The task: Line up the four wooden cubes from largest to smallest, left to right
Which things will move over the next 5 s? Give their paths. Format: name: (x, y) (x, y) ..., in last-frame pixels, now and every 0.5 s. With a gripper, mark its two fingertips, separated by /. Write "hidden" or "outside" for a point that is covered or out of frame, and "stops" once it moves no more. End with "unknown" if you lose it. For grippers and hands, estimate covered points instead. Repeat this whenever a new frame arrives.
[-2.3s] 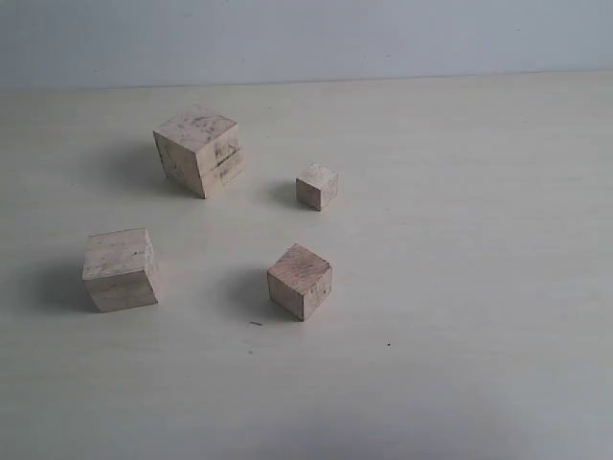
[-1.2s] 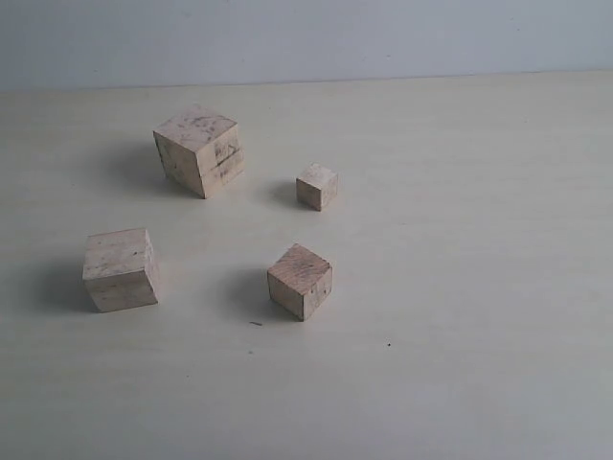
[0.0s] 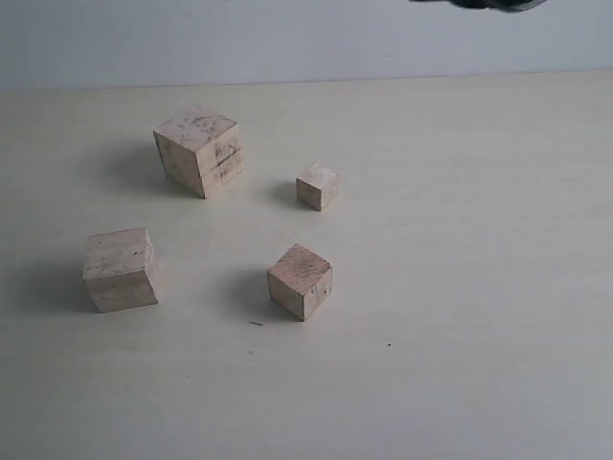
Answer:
largest wooden cube: (198, 151) (198, 151) (198, 151) (198, 151) (198, 151) (198, 151) (198, 151) (126, 136) (52, 171) (26, 222) (101, 219)
second-largest wooden cube: (121, 269) (121, 269) (121, 269) (121, 269) (121, 269) (121, 269) (121, 269) (121, 269) (121, 269) (121, 269) (182, 250)
robot's right gripper: outside outside (221, 81)/(279, 46) (166, 120)/(231, 76) (160, 128)/(219, 82) (165, 139)/(221, 93) (178, 162)/(224, 124) (144, 120)/(196, 85) (15, 190)/(54, 132) outside/(28, 180) (101, 260)/(117, 199)

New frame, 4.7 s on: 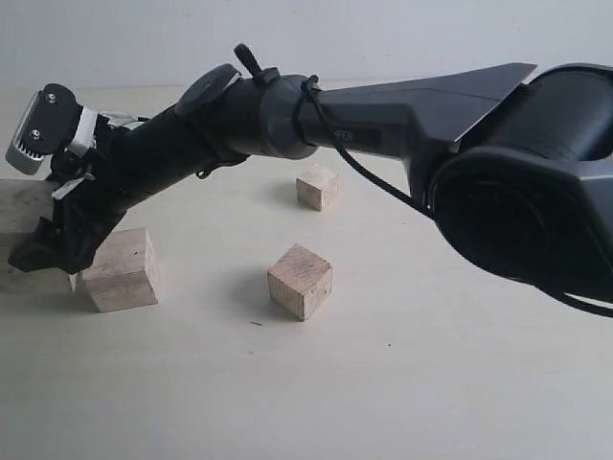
largest wooden cube: (29, 237) (126, 218) (133, 235) (134, 237) stops
second-largest wooden cube: (121, 269) (204, 243) stops
second-smallest wooden cube: (300, 281) (300, 281) (300, 281) (300, 281) (300, 281) (300, 281) (300, 281) (300, 281) (300, 281) (311, 264) (305, 242)
robot's right gripper: (7, 261)/(36, 195) (121, 232)/(139, 175) (127, 252)/(146, 199) (131, 257)/(148, 204) (98, 201)/(132, 146) (212, 126)/(254, 68) (297, 232)/(338, 175) (279, 279)/(328, 229) (288, 308)/(333, 258) (314, 290)/(334, 253) (319, 266)/(309, 225)

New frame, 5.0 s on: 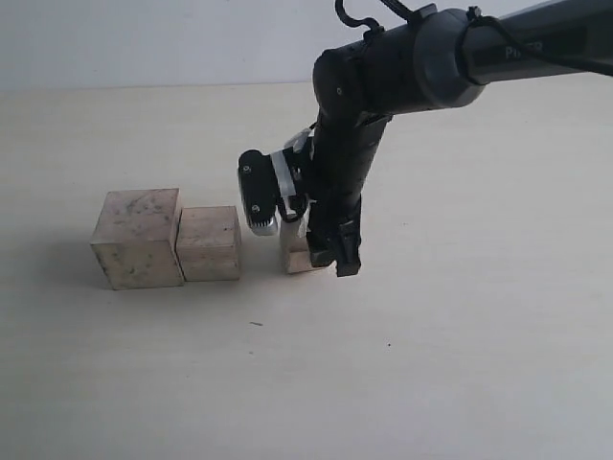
second-smallest wooden cube: (305, 242) (287, 243) (270, 244) (260, 246) (257, 248) (261, 245) (259, 246) (250, 249) stops
robot's right gripper: (319, 266)/(309, 225) (283, 251)/(274, 212) (275, 267)/(271, 229) (268, 271)/(266, 233) (268, 270)/(268, 220) (302, 235)/(308, 183) (299, 251)/(306, 200) (281, 256)/(293, 207) (279, 186)/(293, 132) (338, 139)/(363, 105) (325, 176)/(353, 143)

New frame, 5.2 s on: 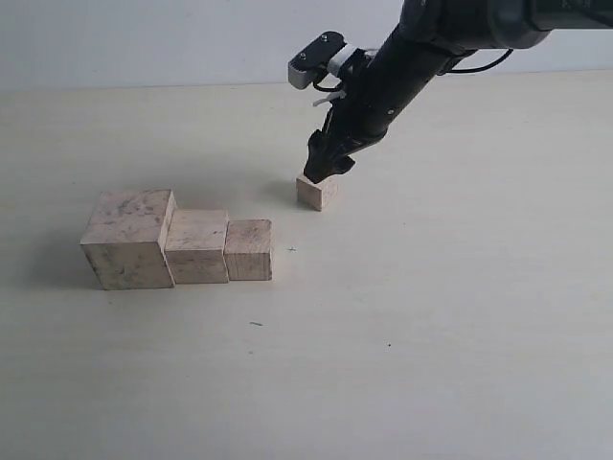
smallest wooden cube: (317, 187) (323, 182) (329, 177) (318, 198) (307, 219) (296, 240) (293, 253) stops
robot's right gripper: (312, 178)/(340, 146) (312, 197)/(334, 176) (331, 189)/(344, 167) (326, 244)/(322, 216) (312, 254)/(307, 226) (306, 254)/(301, 225) (303, 267)/(298, 238) (301, 275)/(296, 235) (318, 245)/(317, 200) (326, 249)/(330, 205) (322, 239)/(328, 195)

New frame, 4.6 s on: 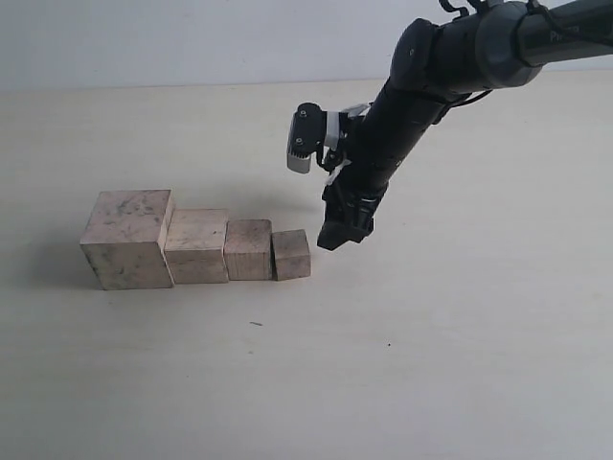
robot's right gripper: (325, 245)/(330, 202) (322, 237)/(328, 194) (320, 235)/(329, 192) (320, 244)/(330, 202) (309, 251)/(322, 212) (318, 238)/(329, 197) (349, 146)/(350, 146) (369, 131)/(370, 131) (433, 59)/(434, 59) outside outside

